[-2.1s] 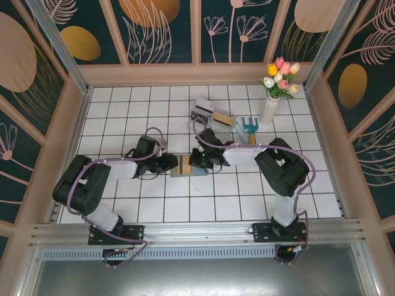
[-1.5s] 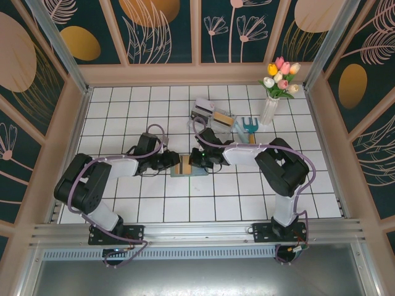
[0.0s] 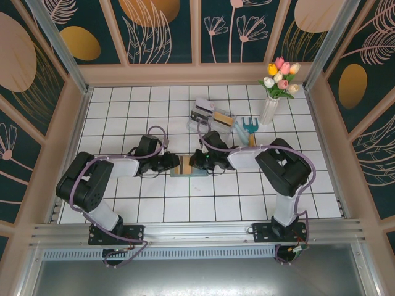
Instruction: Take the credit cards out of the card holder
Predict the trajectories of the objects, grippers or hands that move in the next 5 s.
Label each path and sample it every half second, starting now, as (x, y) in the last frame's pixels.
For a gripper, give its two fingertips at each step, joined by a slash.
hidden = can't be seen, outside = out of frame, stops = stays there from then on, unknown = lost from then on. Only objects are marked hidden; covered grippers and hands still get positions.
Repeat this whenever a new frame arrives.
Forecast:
gold card with black stripe: (185, 165) (192, 165) (199, 152) (193, 137) (189, 133) (187, 129) (192, 124) (207, 117) (215, 115) (218, 116) (222, 117)
robot's left gripper: (177, 162)/(180, 161) (177, 162)/(181, 160) (179, 146)/(185, 144) (185, 135)/(190, 131) (188, 126)/(188, 126) (185, 119)/(185, 119) (184, 118)/(184, 118) (174, 127)/(178, 119) (153, 141)/(167, 133) (151, 145)/(167, 138) (151, 147)/(167, 140)
robot's right gripper: (190, 163)/(190, 163) (195, 161)/(196, 161) (202, 150)/(202, 150) (198, 134)/(198, 134) (196, 132)/(196, 132) (196, 126)/(197, 127) (190, 124)/(190, 125) (198, 121)/(199, 121) (218, 107)/(219, 107) (218, 109)/(218, 108) (221, 114)/(222, 114)

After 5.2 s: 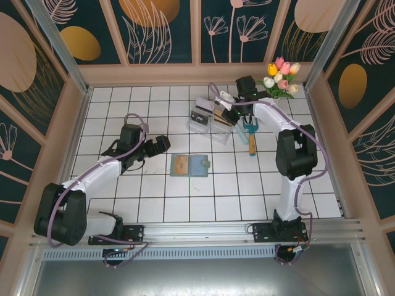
robot's left gripper: (151, 148)/(168, 141) (154, 149)/(170, 142) (155, 149)/(170, 142) (156, 151)/(171, 144) (160, 155)/(174, 149) (166, 161)/(177, 155) (174, 162)/(179, 160) (175, 164)/(178, 163) stops
robot's right gripper: (222, 114)/(223, 114) (223, 116)/(225, 113) (222, 105)/(224, 102) (197, 133)/(201, 132) (187, 152)/(196, 154) (186, 158)/(190, 160) (185, 161)/(188, 162) (184, 161)/(187, 162) (184, 162)/(186, 163) (185, 163)/(185, 163) (189, 165)/(189, 165)

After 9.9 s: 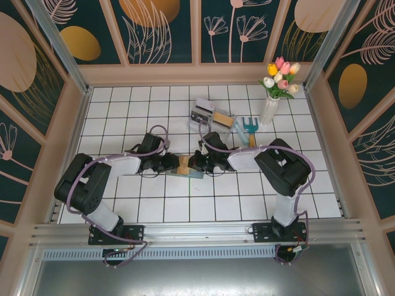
gold card with lettering: (184, 165) (194, 159) (195, 142) (194, 127) (192, 127) (192, 127) (197, 127) (219, 108) (220, 111) (221, 113) (223, 116)
robot's left gripper: (175, 164)/(179, 163) (174, 163)/(181, 161) (172, 137)/(184, 130) (185, 130)/(190, 125) (189, 125)/(190, 124) (190, 123)/(190, 123) (186, 127)/(187, 125) (161, 138)/(173, 130) (149, 138)/(166, 132) stops
robot's right gripper: (188, 165)/(188, 165) (195, 160)/(195, 160) (204, 138)/(204, 138) (198, 129)/(199, 129) (196, 130)/(196, 130) (195, 126)/(195, 127) (196, 128)/(196, 128) (220, 107)/(220, 107) (218, 103)/(218, 103) (219, 110)/(219, 110) (221, 113)/(221, 113)

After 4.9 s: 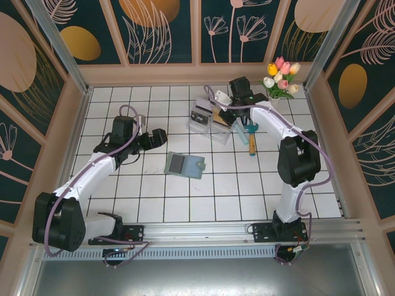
robot's left gripper: (148, 140)/(165, 134) (149, 140)/(166, 135) (151, 141)/(168, 136) (152, 141)/(168, 136) (153, 141)/(169, 137) (153, 143)/(169, 137) (154, 143)/(170, 138) (153, 145)/(169, 140) (152, 154)/(168, 147) (156, 159)/(171, 152) (161, 160)/(176, 154)
robot's right gripper: (220, 113)/(221, 113) (223, 115)/(223, 115) (224, 114)/(225, 114) (222, 113)/(223, 113) (222, 112)/(222, 112) (224, 115)/(224, 115) (223, 116)/(225, 112) (221, 105)/(226, 100) (191, 153)/(196, 150) (186, 159)/(192, 160) (189, 166)/(195, 167)

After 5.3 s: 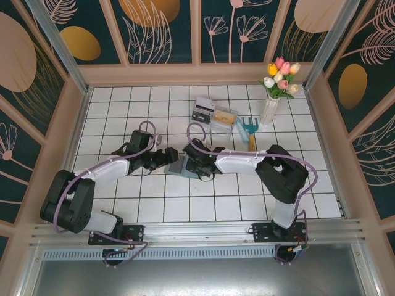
robot's left gripper: (166, 161)/(179, 156) (169, 163)/(178, 159) (169, 164)/(177, 161) (171, 164)/(178, 161) (176, 163)/(182, 160) (181, 161)/(186, 158) (186, 164)/(191, 161) (182, 161)/(185, 159) (182, 162)/(185, 161) (183, 164)/(186, 163) (183, 166)/(186, 164)
robot's right gripper: (189, 166)/(195, 168) (189, 166)/(195, 168) (189, 166)/(194, 168) (188, 166)/(194, 167) (188, 165)/(194, 167) (196, 162)/(202, 165) (202, 160)/(209, 164) (195, 158)/(198, 159) (194, 163)/(195, 164) stops

